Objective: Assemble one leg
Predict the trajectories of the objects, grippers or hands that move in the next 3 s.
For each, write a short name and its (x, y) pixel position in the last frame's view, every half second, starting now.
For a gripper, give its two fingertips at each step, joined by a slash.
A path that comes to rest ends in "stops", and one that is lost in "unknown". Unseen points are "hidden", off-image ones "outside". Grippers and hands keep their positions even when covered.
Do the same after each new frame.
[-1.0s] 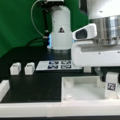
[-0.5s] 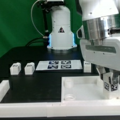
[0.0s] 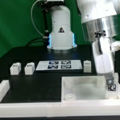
robot gripper: (112, 78)/(110, 84) (105, 78)/(119, 85) (101, 80)/(119, 83) (104, 80)/(119, 82) (102, 79)/(117, 81) (99, 77)/(119, 79) (97, 76)/(119, 78)

